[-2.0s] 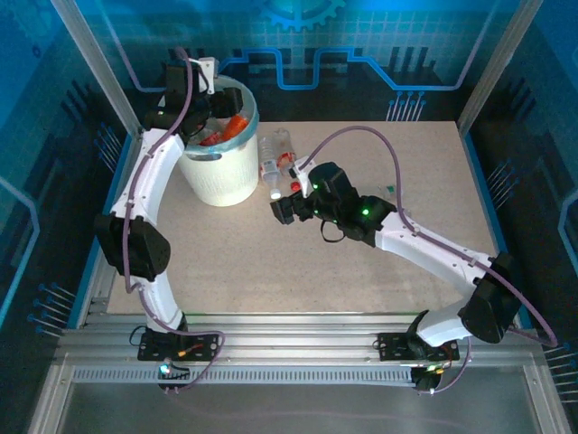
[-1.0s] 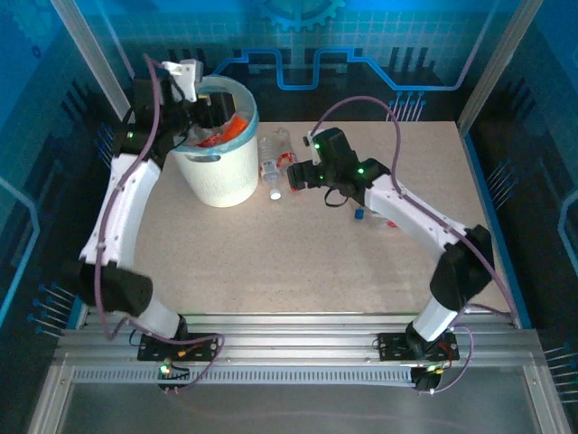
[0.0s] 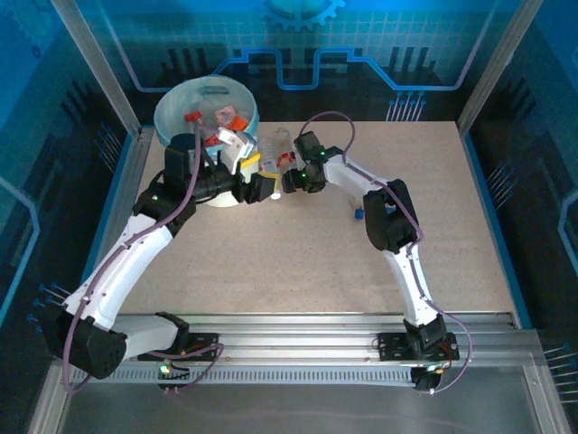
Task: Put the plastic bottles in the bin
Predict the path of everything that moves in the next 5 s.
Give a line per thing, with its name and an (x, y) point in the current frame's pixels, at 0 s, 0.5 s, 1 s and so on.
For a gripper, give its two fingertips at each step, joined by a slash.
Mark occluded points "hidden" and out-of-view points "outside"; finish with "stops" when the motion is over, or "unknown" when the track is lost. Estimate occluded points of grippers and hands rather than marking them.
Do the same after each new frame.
clear cola bottle with red cap: (286, 157) (290, 154) (300, 147) (314, 145) (298, 157) (286, 171) (272, 161) (225, 117) (194, 96) (201, 118) (204, 123)
robot's left gripper: (260, 157)/(278, 176) (262, 158)/(279, 176) (256, 142)/(276, 155) (252, 149)/(271, 146) (272, 154)/(289, 155) (277, 152)/(289, 155) (268, 145)/(279, 148) (165, 60)/(182, 58) (185, 87)/(201, 87) (201, 125)/(216, 127) (195, 121)/(222, 123)
robot's right gripper: (288, 188)/(306, 185) (295, 188)/(303, 188) (306, 185)/(314, 184) (321, 197)/(329, 195) (313, 216)/(319, 209) (304, 227)/(309, 220) (300, 229)/(315, 210) (299, 223)/(318, 203) (295, 220)/(314, 200) (292, 223)/(310, 203) (289, 225)/(307, 206)

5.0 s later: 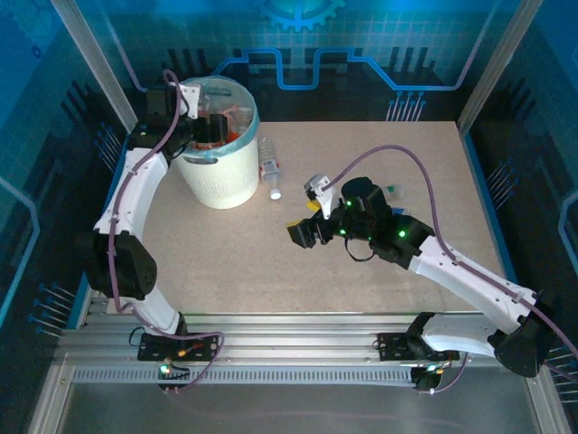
clear water bottle with white cap: (269, 166) (269, 166) (269, 166) (269, 166) (269, 166) (269, 166) (269, 166) (269, 166) (271, 168) (274, 170) (296, 170)
robot's left gripper: (195, 121)/(222, 122) (175, 63)/(194, 63) (196, 96)/(207, 94) (201, 123)/(211, 122) (207, 131)/(217, 130) (195, 115)/(211, 113) (229, 158)/(252, 166) (224, 172)/(248, 184) (223, 172)/(248, 184) (220, 171)/(245, 183) (221, 170)/(250, 178)
robot's right gripper: (289, 225)/(307, 206) (285, 227)/(304, 208) (285, 227)/(303, 208) (284, 228)/(303, 208) (285, 228)/(304, 208) (308, 212)/(335, 198) (298, 198)/(320, 194) (271, 196)/(290, 194) (265, 198)/(280, 196) (273, 202)/(281, 201) (300, 213)/(308, 212)

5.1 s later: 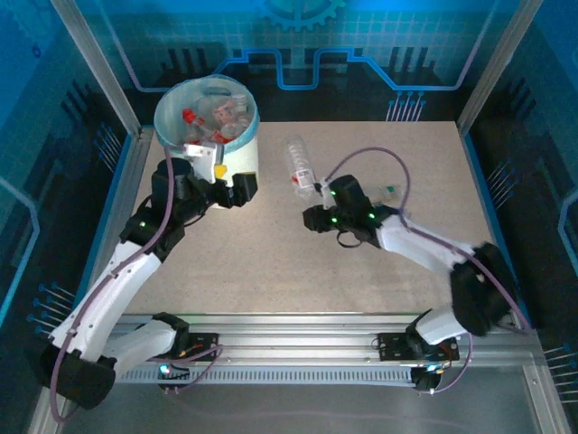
clear water bottle with white cap: (302, 170) (310, 170) (295, 182) (269, 157) (197, 102) (189, 100) (190, 101) (190, 101) (191, 101) (190, 107) (189, 112)
robot's left gripper: (227, 168)/(255, 174) (267, 160)/(283, 160) (285, 164)/(298, 167) (267, 151)/(280, 152) (152, 67)/(177, 62) (170, 88)/(195, 86) (175, 84)/(197, 83) (173, 76)/(197, 79) (179, 79)/(203, 83) (173, 90)/(195, 90) (172, 102)/(200, 100)
robot's right gripper: (306, 217)/(314, 215) (316, 224)/(323, 218) (307, 235)/(312, 228) (298, 231)/(315, 212) (296, 218)/(316, 198) (297, 218)/(318, 197) (294, 216)/(315, 194) (287, 216)/(306, 195) (276, 208)/(295, 187) (275, 212)/(293, 192) (273, 213)/(292, 192)

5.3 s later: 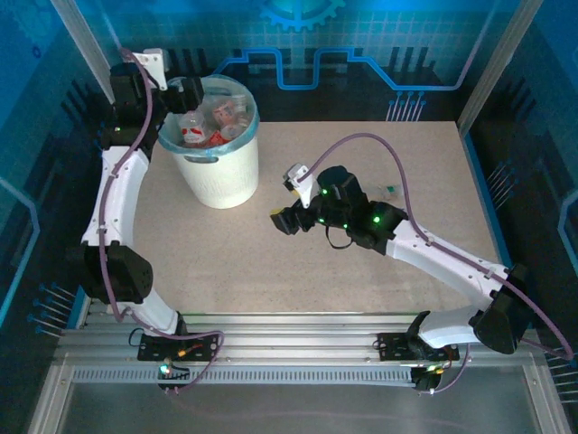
clear cola bottle with red cap: (205, 134) (205, 134) (205, 134) (206, 135) (205, 142) (204, 146) stops
clear water bottle with white cap: (189, 116) (180, 117) (176, 117) (188, 126) (204, 134) (208, 136) (206, 139) (204, 142) (203, 143) (201, 145) (197, 144)
robot's left gripper: (163, 84)/(195, 82) (153, 54)/(180, 51) (114, 66)/(128, 58) (152, 97)/(165, 91) (177, 98)/(192, 96) (175, 102)/(191, 100) (161, 106)/(182, 103) (149, 111)/(176, 106) (160, 126)/(187, 122) (162, 124)/(189, 120) (142, 104)/(179, 99)
robot's right gripper: (274, 212)/(293, 192) (274, 214)/(293, 194) (271, 215)/(289, 195) (265, 219)/(283, 199) (262, 221)/(279, 201) (262, 220)/(280, 200) (263, 222)/(281, 201) (267, 220)/(285, 200) (269, 220)/(288, 200) (273, 223)/(292, 203) (331, 180)/(360, 176)

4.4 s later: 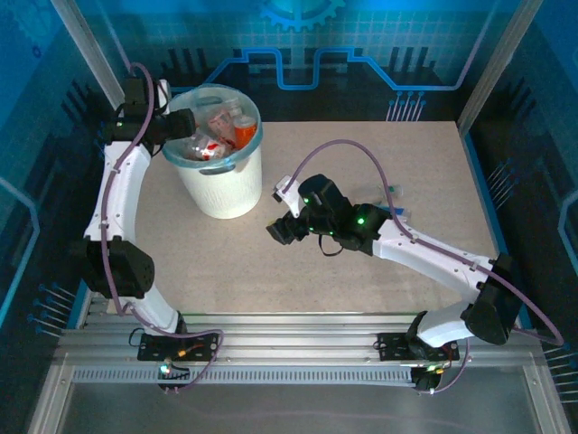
robot's left gripper: (161, 126)/(186, 122) (144, 108)/(182, 102) (240, 117)/(274, 135) (338, 194)/(349, 231) (340, 195)/(351, 232) (340, 197)/(351, 232) (337, 198)/(350, 232) (336, 198)/(349, 232) (332, 198)/(346, 231) stops
robot's right gripper: (272, 224)/(291, 203) (306, 191)/(334, 180) (386, 186)/(413, 198) (386, 214)/(406, 236) (382, 206)/(397, 229) (387, 216)/(402, 236) (380, 218)/(397, 239) (376, 196)/(392, 219) (377, 198)/(392, 223) (390, 204)/(407, 228) (381, 201)/(399, 223)

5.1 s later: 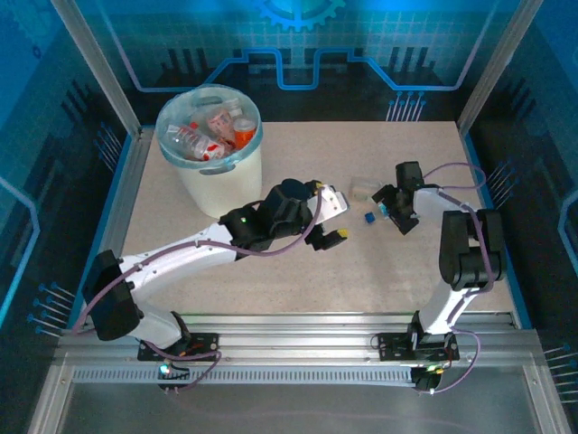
blue-label bottle with blue cap: (392, 209) (396, 207) (364, 204) (332, 200) (300, 182) (270, 155) (239, 128) (226, 122) (218, 121) stops
robot's left gripper: (328, 194)/(344, 228) (321, 190)/(341, 221) (289, 168)/(320, 183) (285, 170)/(311, 180) (297, 184)/(319, 192) (302, 185)/(318, 190) (248, 131)/(267, 131) (168, 70)/(186, 60) (182, 87)/(205, 72) (174, 87)/(197, 73) (272, 143)/(301, 162)
robot's right gripper: (380, 202)/(398, 224) (382, 207)/(393, 219) (355, 212)/(369, 217) (314, 216)/(326, 209) (300, 224)/(310, 212) (299, 222)/(313, 208) (303, 208)/(329, 191) (306, 205)/(332, 187) (310, 207)/(337, 189) (317, 197)/(347, 183) (365, 183)/(393, 195)

